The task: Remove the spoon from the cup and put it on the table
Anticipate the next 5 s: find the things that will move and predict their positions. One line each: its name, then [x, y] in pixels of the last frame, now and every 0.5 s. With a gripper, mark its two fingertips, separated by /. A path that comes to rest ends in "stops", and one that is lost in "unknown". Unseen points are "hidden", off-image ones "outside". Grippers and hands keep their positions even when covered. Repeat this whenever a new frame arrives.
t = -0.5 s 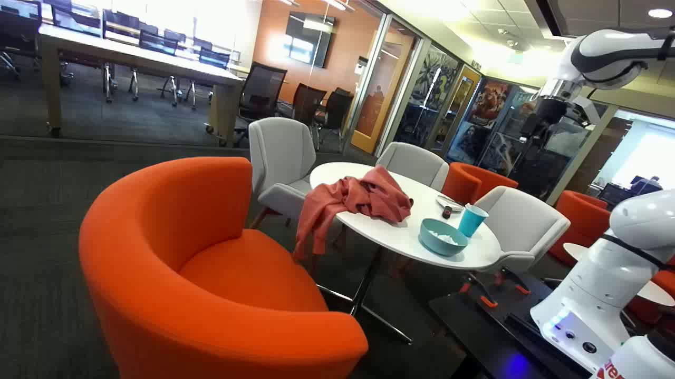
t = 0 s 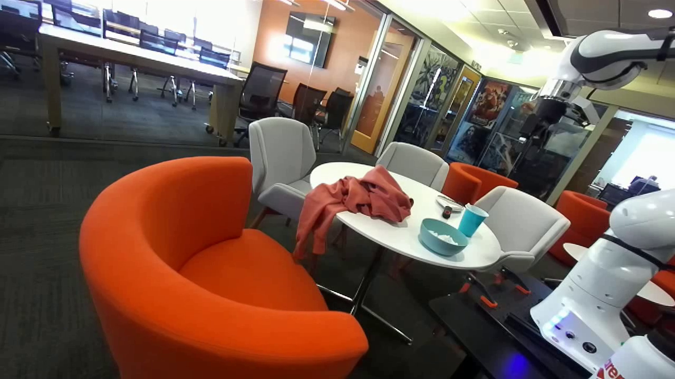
gripper: [527, 158]/[518, 151] [517, 163]/[504, 160] [513, 173]/[499, 170] [509, 174]/[496, 172] [504, 186]/[494, 186] [496, 202]/[485, 201] [495, 202]/[484, 201] [490, 205]/[482, 205] [484, 209]/[476, 209] [477, 211]/[470, 211] [476, 213]/[469, 213]

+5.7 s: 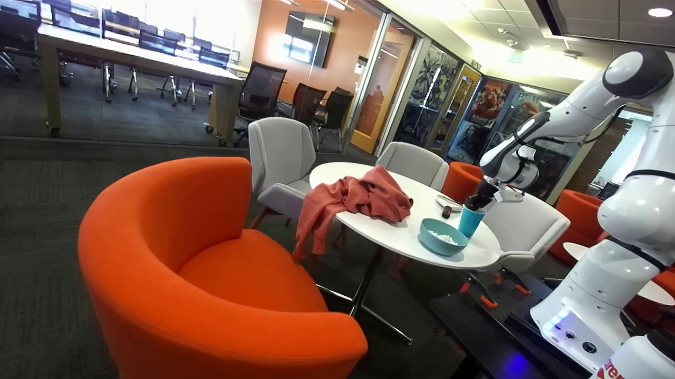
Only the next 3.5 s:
white plastic spoon: [468, 217] [475, 208] [481, 199] [480, 188] [463, 185] [446, 199] [440, 205] [440, 205]
gripper: [470, 213]/[466, 213] [474, 212]/[470, 213] [484, 197]/[480, 198] [487, 170]/[483, 171] [465, 173]/[462, 173] [445, 193]/[441, 193] [436, 199]/[432, 200] [437, 199]/[429, 200]

